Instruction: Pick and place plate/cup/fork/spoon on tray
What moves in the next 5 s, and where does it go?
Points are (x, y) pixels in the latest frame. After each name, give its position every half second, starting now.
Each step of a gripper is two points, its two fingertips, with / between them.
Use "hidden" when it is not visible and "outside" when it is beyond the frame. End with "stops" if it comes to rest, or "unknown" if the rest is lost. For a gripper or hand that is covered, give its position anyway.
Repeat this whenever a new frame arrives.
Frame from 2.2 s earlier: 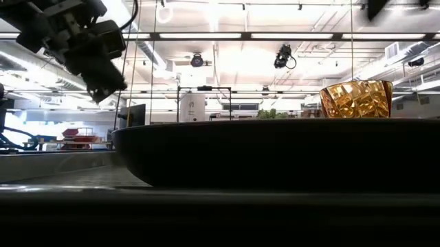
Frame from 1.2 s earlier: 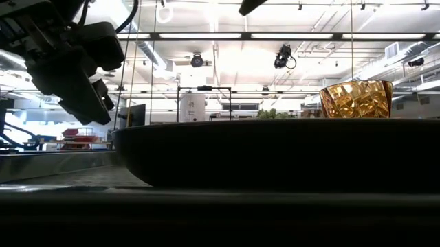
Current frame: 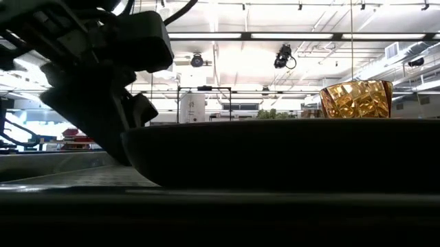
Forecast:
dark round plate: (308, 153) (324, 154) (334, 154) (334, 154) (349, 154) stops
robot's left gripper: (141, 165)/(133, 162) (172, 151)/(167, 147) (187, 141)/(184, 138) (184, 149)/(181, 146) (198, 164)/(197, 162) (165, 116)/(163, 115) (149, 107)/(149, 106) (146, 104)/(148, 104) (135, 95)/(138, 96) (125, 111)/(130, 111) (119, 134)/(125, 135)

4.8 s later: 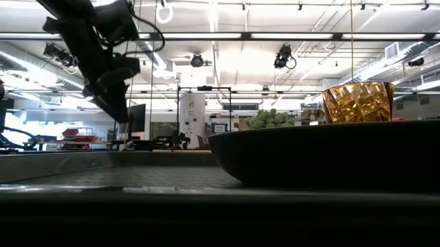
fork with orange handle: hidden hidden hidden hidden hidden hidden hidden hidden (159, 157) (169, 149) (186, 133)
robot's left gripper: (123, 123)/(127, 122) (114, 145)/(122, 146) (126, 147)/(137, 146) (129, 144)/(141, 142) (140, 131)/(151, 128) (135, 155)/(146, 155) (134, 161)/(144, 161) (136, 162)/(141, 162) (152, 158)/(153, 158) (178, 145)/(179, 145) (192, 135)/(193, 135)

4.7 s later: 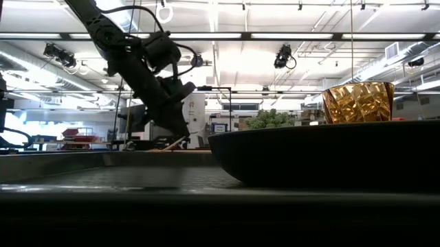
fork with orange handle: (176, 143) (192, 126) (186, 93) (173, 66) (184, 47) (165, 76) (135, 130) (138, 146) (140, 152) (147, 161) (163, 173)
robot's left gripper: (188, 137)/(189, 137) (207, 121)/(207, 120) (209, 96)/(209, 96) (188, 65)/(188, 64) (198, 8)/(198, 7) (180, 79)/(181, 78) (164, 139)/(165, 138) (170, 160)/(171, 159) (157, 135)/(158, 135) (170, 146)/(171, 146) (169, 169)/(173, 168)

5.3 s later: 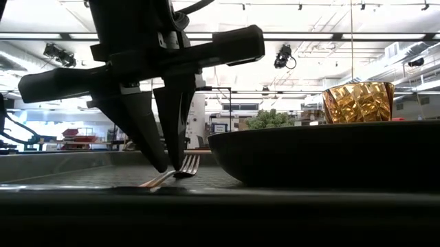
robot's left gripper: (165, 169)/(176, 168) (156, 139)/(168, 138) (162, 115)/(169, 116) (146, 113)/(149, 115) (122, 141)/(123, 141) (135, 147)/(148, 146) (131, 155)/(146, 154) (130, 163)/(145, 162) (134, 164)/(139, 164) (134, 164)/(139, 164) (138, 161)/(141, 162)

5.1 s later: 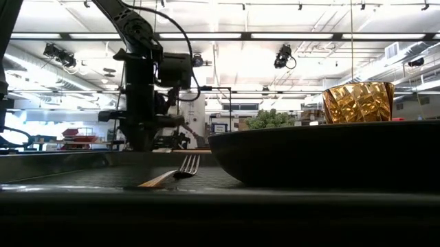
spoon with yellow handle: hidden (155, 137) (150, 119) (102, 126) (85, 145) (76, 168) (75, 173) stops
robot's left gripper: (141, 158)/(145, 159) (155, 139)/(159, 138) (154, 124)/(159, 122) (122, 125)/(129, 121) (108, 155)/(118, 150) (79, 178)/(90, 175) (79, 181)/(100, 176) (70, 173)/(107, 165) (77, 121)/(112, 108) (144, 46)/(160, 29) outside

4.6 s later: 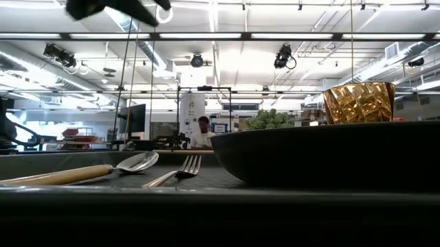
robot's left gripper: (156, 27)/(168, 12) outside outside (192, 25)/(192, 23) (156, 31)/(157, 29) (128, 38)/(129, 36) (114, 36)/(113, 33) (106, 12)/(103, 5) outside outside outside
robot's right gripper: outside outside outside (350, 1)/(350, 1) (344, 21)/(344, 21) (337, 36)/(337, 37) (336, 44)/(336, 44) (334, 57)/(334, 57) stops

